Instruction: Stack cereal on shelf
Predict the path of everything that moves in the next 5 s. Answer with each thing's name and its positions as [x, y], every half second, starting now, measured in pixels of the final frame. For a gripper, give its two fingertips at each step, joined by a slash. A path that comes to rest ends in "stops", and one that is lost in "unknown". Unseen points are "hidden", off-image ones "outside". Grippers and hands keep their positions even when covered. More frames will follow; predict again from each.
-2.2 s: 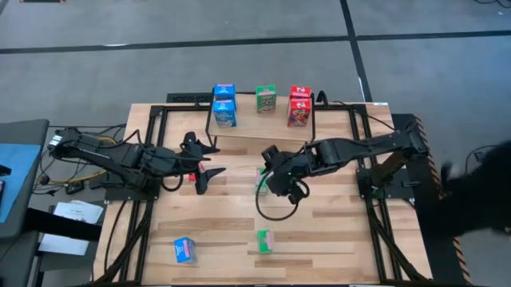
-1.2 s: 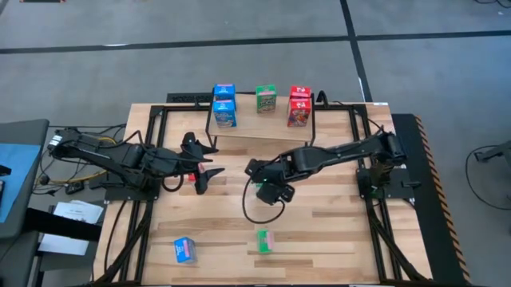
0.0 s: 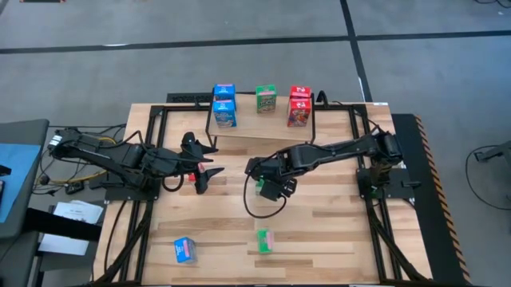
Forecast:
robot's right gripper: [268, 187]/[255, 180] [268, 188]/[255, 183] [267, 186]/[254, 180] [268, 186]/[255, 180] [263, 187]/[251, 179] [264, 189]/[252, 181] [264, 189]/[253, 182] [261, 185]/[254, 180] [257, 177]/[251, 170] [255, 144]/[250, 135] [261, 122]/[258, 112]

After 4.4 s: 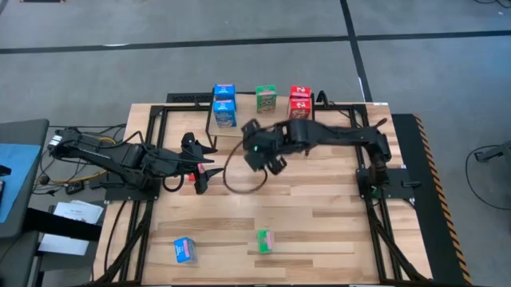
green cereal box: hidden hidden hidden [263, 113] [259, 115] [256, 117] [253, 118] hidden hidden hidden [253, 118]
robot's right gripper: [256, 153]/[250, 145] [260, 125]/[257, 115] [262, 125]/[259, 115] [264, 120]/[262, 110] [263, 121]/[260, 107] [260, 118]/[258, 103] [257, 128]/[254, 114] [238, 130]/[236, 115] [239, 137]/[241, 124] [262, 162]/[265, 148] [278, 168]/[280, 153]

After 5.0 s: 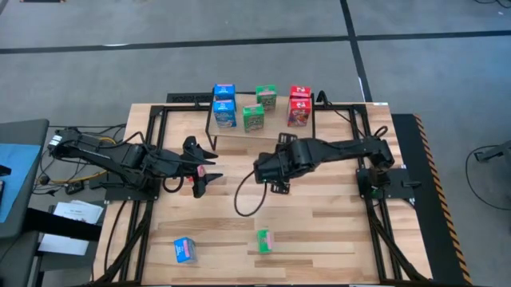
robot's right gripper: [278, 168]/[280, 153] [283, 162]/[289, 149] [258, 166]/[263, 153] [237, 157]/[243, 144] [231, 145]/[239, 134] [232, 141]/[241, 131] [235, 133]/[246, 125] [241, 128]/[252, 121] [245, 125]/[257, 119] [239, 131]/[251, 124] [237, 127]/[248, 121]

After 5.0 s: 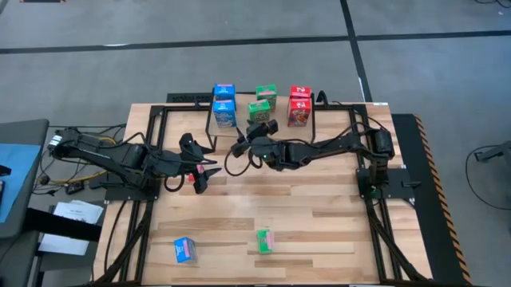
robot's right gripper: [237, 127]/[248, 121] [240, 122]/[252, 116] [238, 130]/[249, 122] [250, 111]/[260, 99] [259, 103]/[266, 90] [262, 115]/[267, 102] [267, 115]/[273, 103] stops

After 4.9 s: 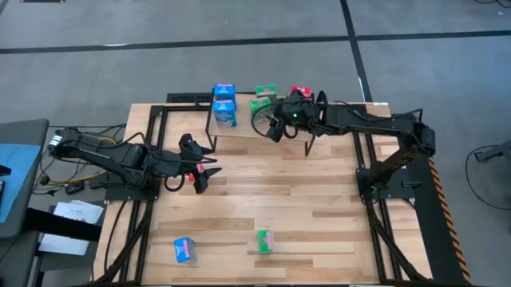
robot's right gripper: [266, 116]/[273, 105] [264, 117]/[271, 106] [261, 122]/[268, 111] [261, 118]/[269, 106] [256, 115]/[260, 101] [239, 104]/[243, 89] [237, 114]/[239, 100] [240, 119]/[241, 105] [240, 120]/[241, 106] [245, 120]/[246, 106] [250, 121]/[251, 107]

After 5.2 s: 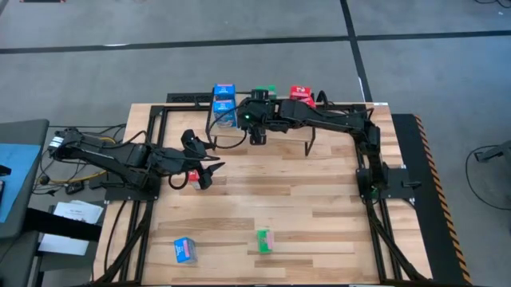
robot's right gripper: [250, 123]/[251, 109] [264, 136]/[263, 123] [272, 143]/[274, 129] [283, 157]/[285, 144] [278, 154]/[282, 141] [261, 143]/[265, 130] [260, 130]/[266, 118] [261, 127]/[268, 115] [255, 131]/[262, 120] [254, 129]/[263, 119] [258, 122]/[268, 113]

